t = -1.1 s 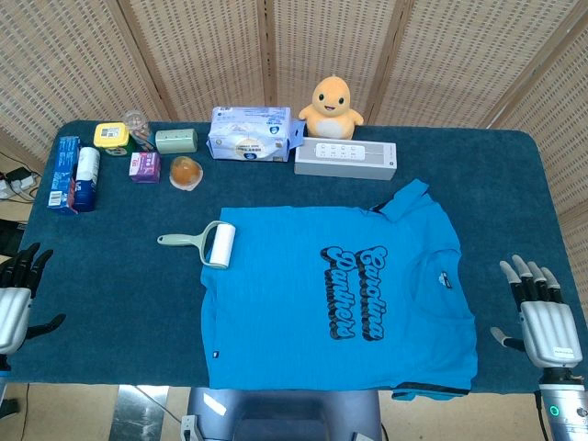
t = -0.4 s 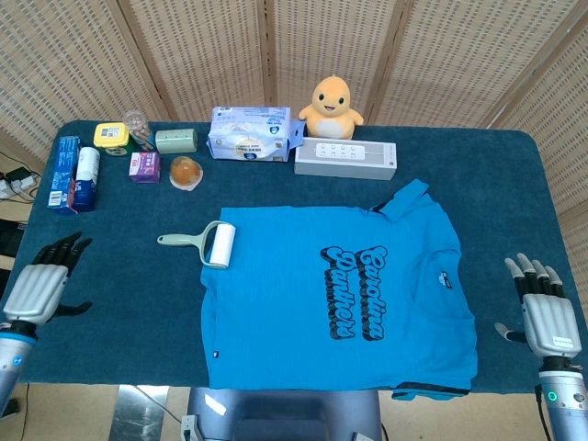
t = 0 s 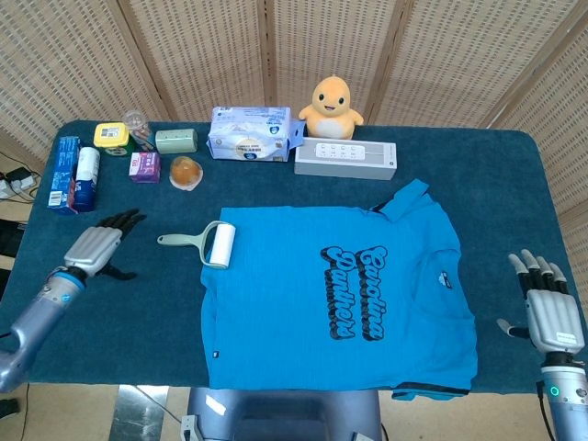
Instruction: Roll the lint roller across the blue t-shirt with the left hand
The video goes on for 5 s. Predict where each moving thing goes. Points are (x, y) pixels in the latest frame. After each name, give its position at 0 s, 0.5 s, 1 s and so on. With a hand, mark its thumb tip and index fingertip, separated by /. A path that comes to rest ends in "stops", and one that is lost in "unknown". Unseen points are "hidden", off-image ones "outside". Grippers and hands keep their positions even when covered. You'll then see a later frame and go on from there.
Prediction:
green lint roller: (204, 243) (204, 243) (204, 243) (204, 243) (203, 248) (205, 245) (206, 241) (207, 243) (207, 240) (216, 245) (225, 248)
left robot hand: (136, 275)/(145, 216) (169, 273)/(184, 217) (184, 273)/(203, 230) (187, 271)/(201, 233) (193, 266)/(198, 238) (197, 258)/(199, 235) (198, 252)/(200, 233) (198, 253)/(203, 235) (198, 249)/(204, 232) (207, 253)/(213, 236) (216, 256)/(224, 239)
right robot hand: (499, 321)/(512, 255) (504, 319)/(520, 255) (507, 318)/(524, 254) (507, 318)/(524, 254) (508, 318)/(524, 254) (508, 318)/(525, 254) (507, 319)/(524, 254) (506, 320)/(522, 255) (505, 320)/(521, 255) (507, 319)/(524, 255) (509, 319)/(527, 254)

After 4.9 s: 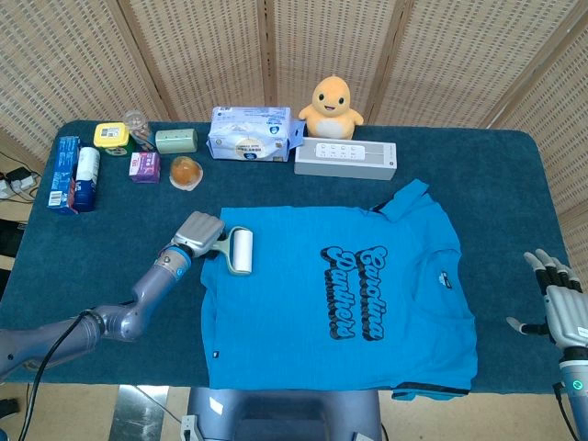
green lint roller: (222, 248) (234, 248) (252, 248) (269, 249) (284, 250) (304, 248) (307, 251) (295, 250) (266, 249) (237, 249) (219, 245)
left robot hand: (214, 256)/(221, 239) (226, 256)/(233, 239) (243, 256)/(252, 239) (260, 256)/(270, 239) (276, 257)/(286, 240) (297, 255)/(307, 237) (300, 258)/(311, 240) (286, 258)/(297, 241) (257, 259)/(267, 240) (229, 259)/(237, 239) (211, 256)/(219, 236)
right robot hand: (508, 319)/(526, 255) (512, 318)/(531, 254) (515, 317)/(537, 253) (519, 316)/(543, 252) (522, 316)/(545, 252) (521, 317)/(544, 252) (522, 317)/(545, 252) (522, 317)/(545, 252) (520, 318)/(543, 253) (519, 319)/(542, 253) (516, 320)/(537, 254)

